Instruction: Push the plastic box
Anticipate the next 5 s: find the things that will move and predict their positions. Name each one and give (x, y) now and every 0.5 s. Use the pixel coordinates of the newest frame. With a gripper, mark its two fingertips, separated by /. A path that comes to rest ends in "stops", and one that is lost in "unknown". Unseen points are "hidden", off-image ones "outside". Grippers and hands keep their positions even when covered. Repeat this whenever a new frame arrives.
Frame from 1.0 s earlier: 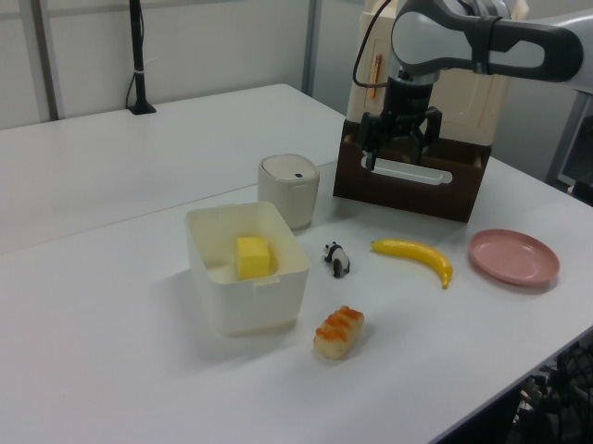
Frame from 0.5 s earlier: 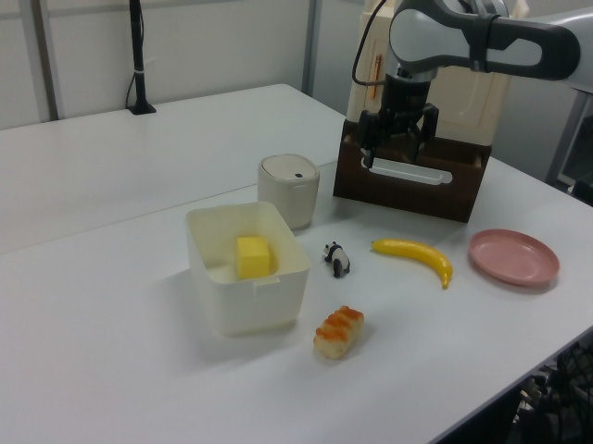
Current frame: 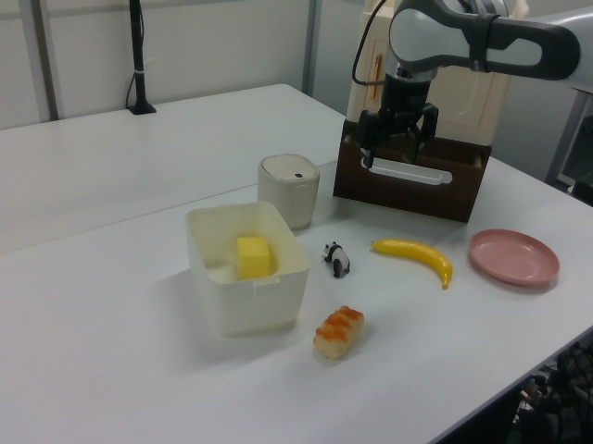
translucent white plastic box: (247, 268) (247, 268) (247, 268) (247, 268) (247, 268) (247, 268) (247, 268) (247, 268) (247, 268) (243, 268) (225, 268)
yellow cube: (253, 257) (253, 257) (253, 257) (253, 257) (253, 257) (253, 257) (253, 257) (253, 257) (253, 257) (250, 258) (240, 261)
gripper: (410, 160)/(370, 166) (408, 160)/(368, 166) (404, 162)/(371, 174) (401, 167)/(388, 187) (405, 177)/(406, 199) (393, 193)/(404, 214) (351, 213)/(360, 237) (333, 222)/(343, 248) (312, 223)/(321, 251) (296, 230)/(304, 260) (275, 227)/(281, 260)

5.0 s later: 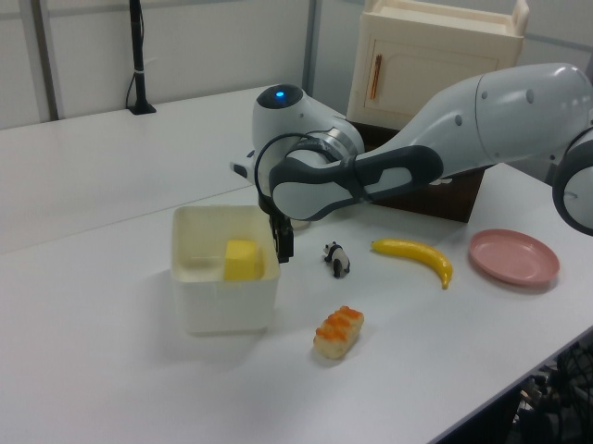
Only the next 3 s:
gripper: (276, 227)/(283, 260) (269, 223)/(276, 257) (329, 187)/(332, 218) (381, 170)/(370, 198) (409, 172)/(372, 185) (416, 164)/(376, 174) (404, 160)/(364, 164)

